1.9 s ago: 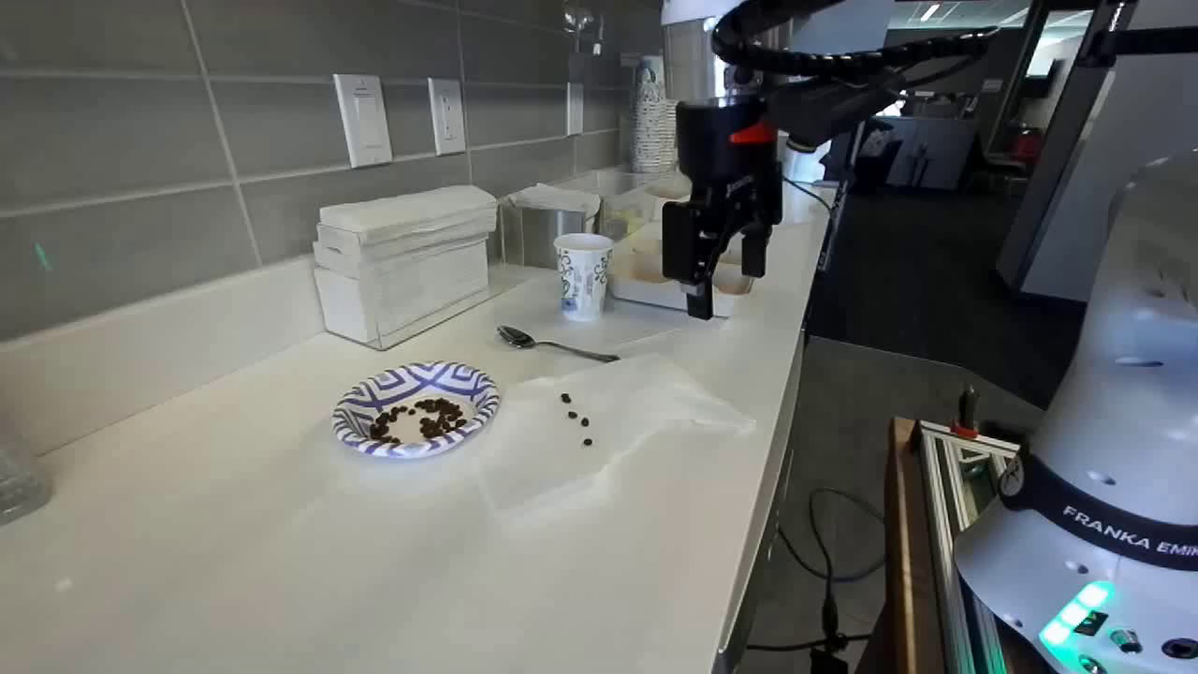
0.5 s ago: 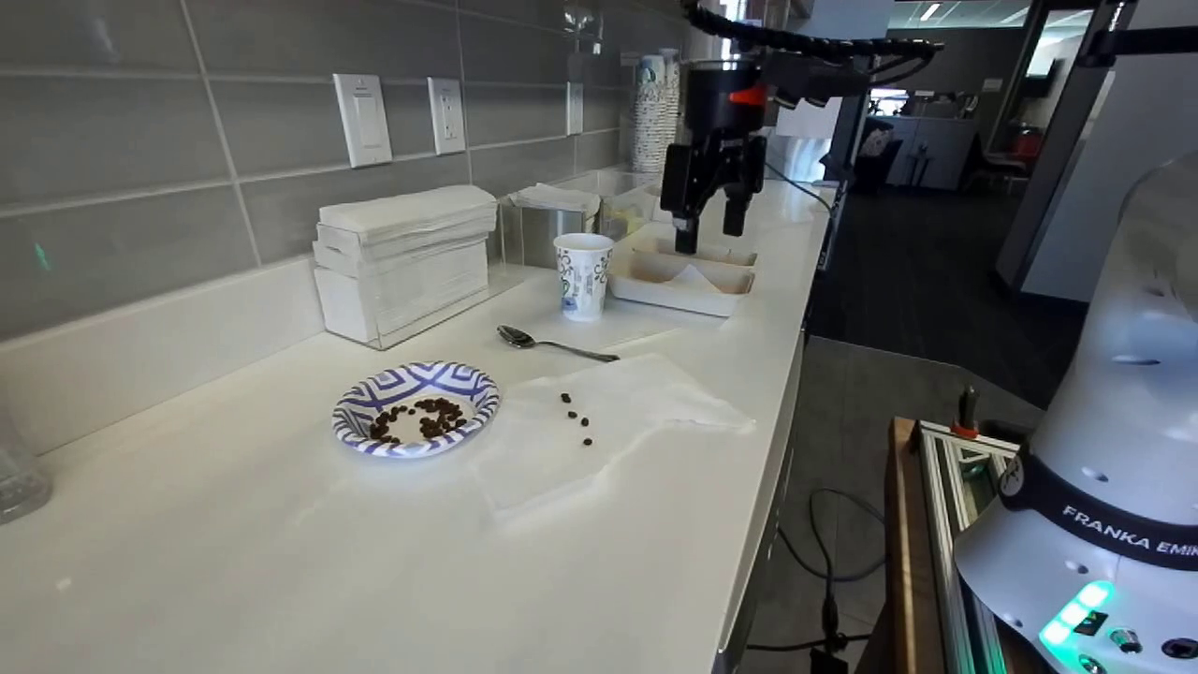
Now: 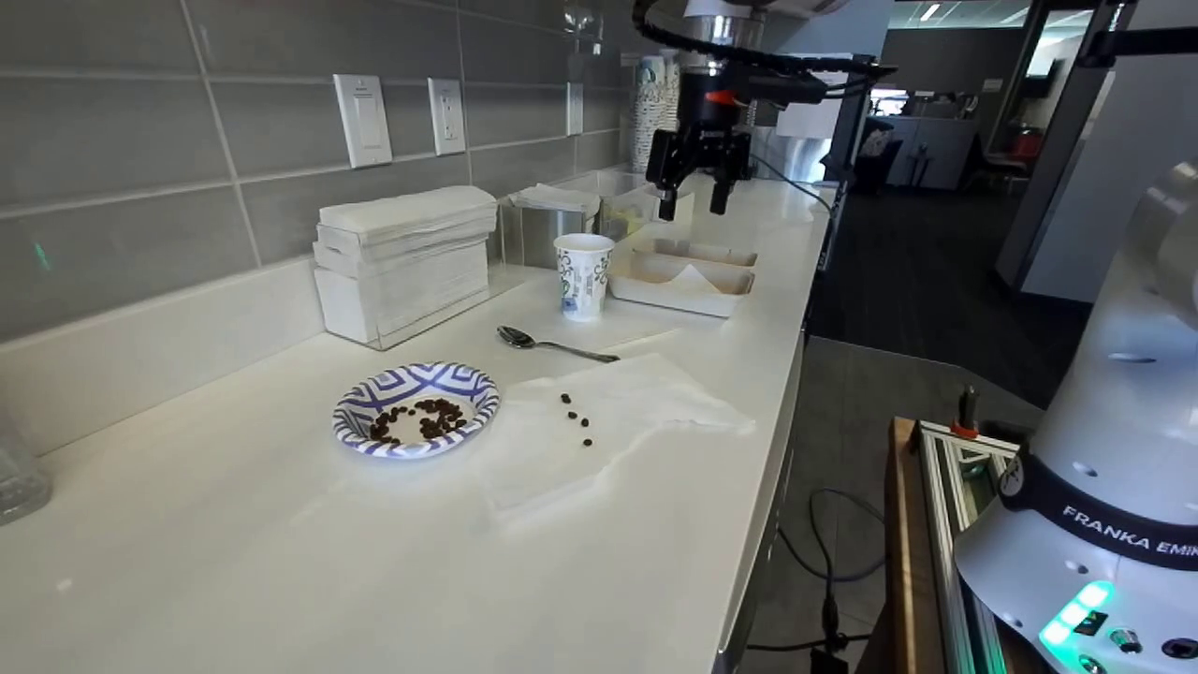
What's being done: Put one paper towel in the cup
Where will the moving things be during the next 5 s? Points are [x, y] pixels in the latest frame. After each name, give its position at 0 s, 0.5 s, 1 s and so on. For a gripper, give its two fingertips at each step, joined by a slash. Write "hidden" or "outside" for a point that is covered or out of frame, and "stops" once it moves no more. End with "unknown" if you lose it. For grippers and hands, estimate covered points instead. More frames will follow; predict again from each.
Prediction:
white paper towel: [678, 286] [678, 286] [678, 286] [678, 286] [678, 286] [676, 287] [673, 288] [670, 288] [667, 282] [664, 275] [662, 265]
gripper: [716, 212]/[670, 219] [711, 229]/[661, 234] [716, 247]/[667, 251] [712, 257]/[662, 260] [702, 259]/[653, 261] [685, 276]/[642, 277] [669, 291]/[641, 291] [658, 291]/[646, 292] [652, 288]/[651, 288] [647, 257]/[646, 257] [642, 241]/[642, 241]

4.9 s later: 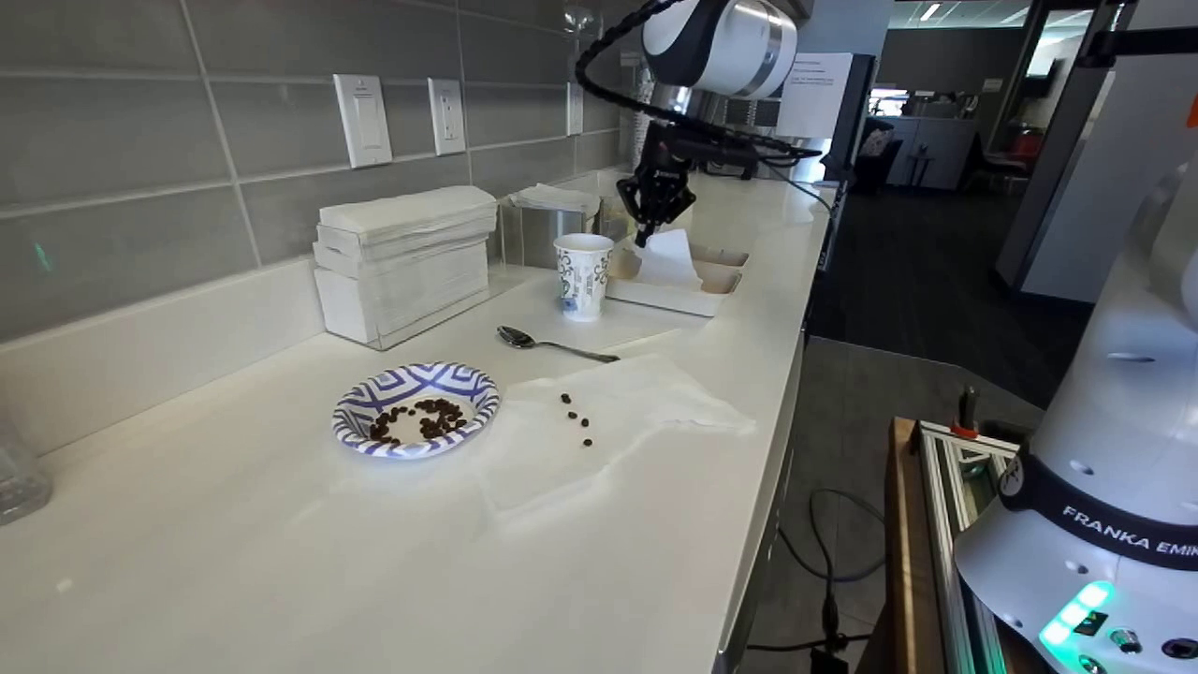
white paper towel: [663, 268] [658, 256] [648, 223] [623, 197] [598, 171] [587, 175] [585, 200] [586, 221] [587, 235] [589, 244] [592, 252]
gripper: [643, 245]/[643, 245] [641, 228]/[640, 228] [637, 177]/[637, 177] [633, 108]/[633, 108] [609, 90]/[608, 89] [585, 122]/[585, 122] [582, 157]/[581, 157] [579, 185]/[578, 185] [575, 220]/[574, 220] [574, 244]/[574, 244] [577, 265]/[577, 265]

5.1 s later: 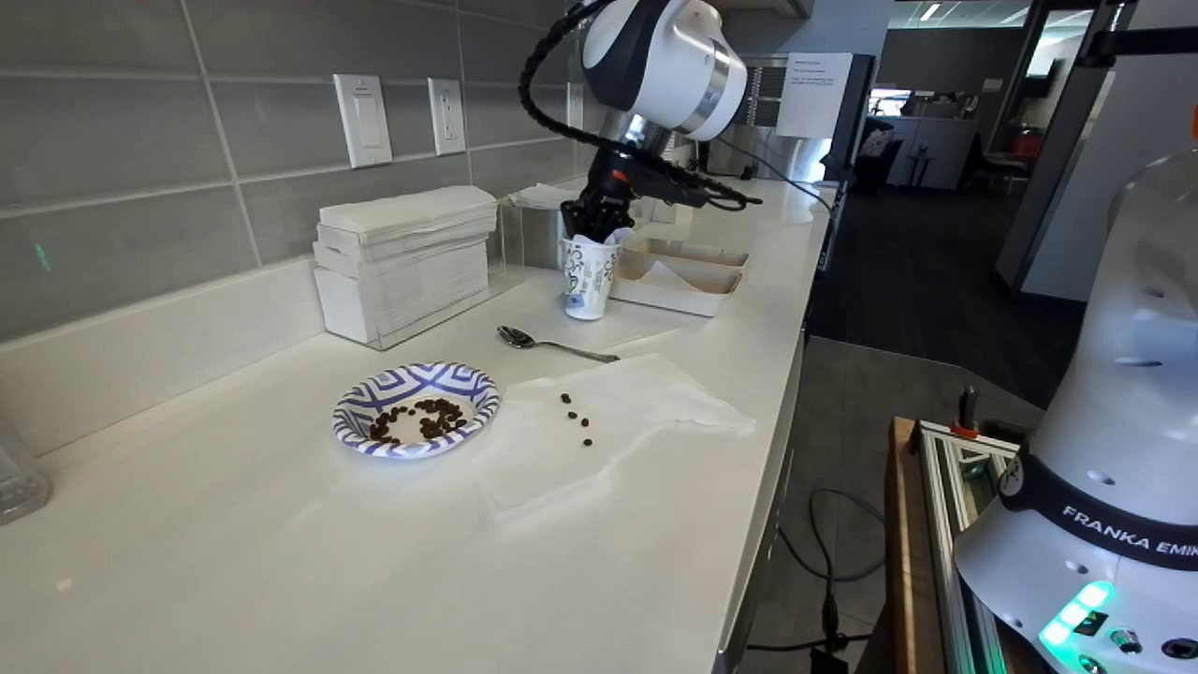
white paper towel: [593, 255] [592, 252] [589, 247] [592, 241] [606, 226] [606, 227] [600, 236] [595, 245] stops
gripper: [578, 267]/[577, 267] [585, 264]/[575, 265] [593, 256]/[569, 259] [578, 252]/[578, 252] [591, 229]/[591, 229] [594, 218]/[594, 218] [590, 236]/[589, 236] [589, 263]/[589, 263] [588, 272]/[588, 272] [587, 266]/[579, 268] [579, 257]/[572, 258]

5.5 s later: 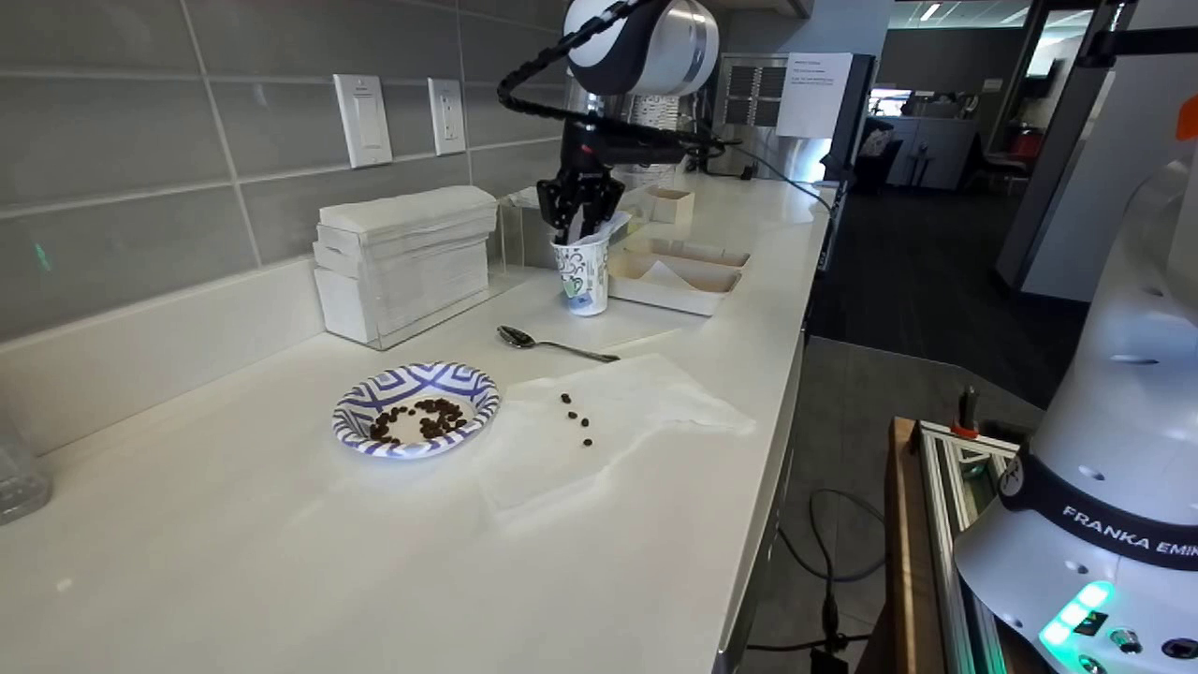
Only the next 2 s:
gripper: [584, 246]/[562, 250] [578, 242]/[572, 243] [590, 228]/[575, 231] [615, 201]/[584, 208] [652, 166]/[608, 178]

